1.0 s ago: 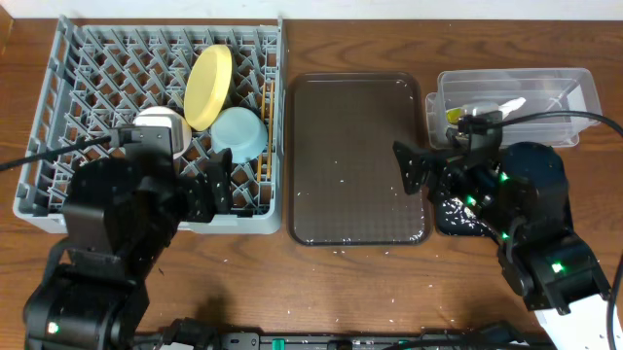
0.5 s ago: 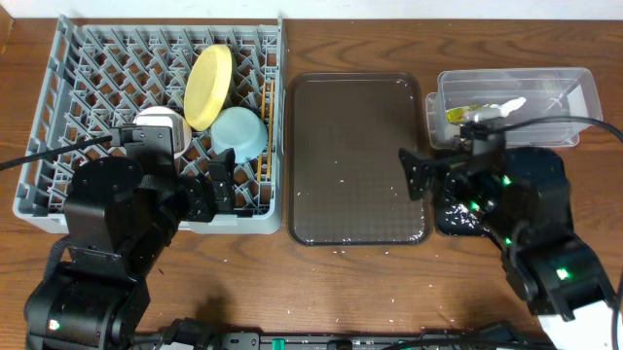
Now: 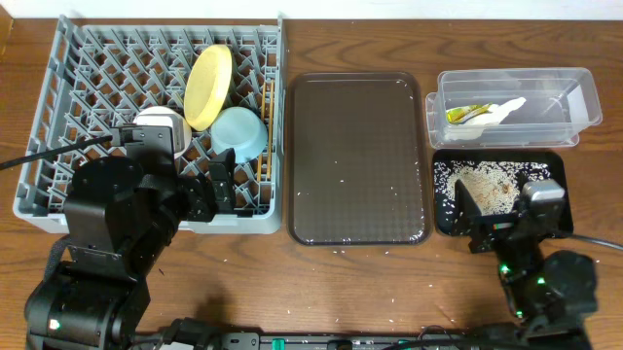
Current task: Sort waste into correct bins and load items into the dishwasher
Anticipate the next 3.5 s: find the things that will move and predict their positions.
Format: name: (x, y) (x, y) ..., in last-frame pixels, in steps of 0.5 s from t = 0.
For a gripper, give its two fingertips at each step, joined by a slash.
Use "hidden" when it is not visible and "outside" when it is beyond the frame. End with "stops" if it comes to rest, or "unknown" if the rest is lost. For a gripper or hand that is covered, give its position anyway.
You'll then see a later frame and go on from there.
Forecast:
robot's left gripper: (170, 148)/(232, 152) (170, 148)/(232, 152) (170, 148)/(232, 152) (170, 149)/(232, 153) (147, 162)/(202, 155) (160, 192)/(209, 186) (172, 202)/(218, 195) (172, 202)/(218, 195)
robot's right gripper: (458, 181)/(516, 177) (459, 193)/(512, 193) (454, 198)/(506, 199) stops

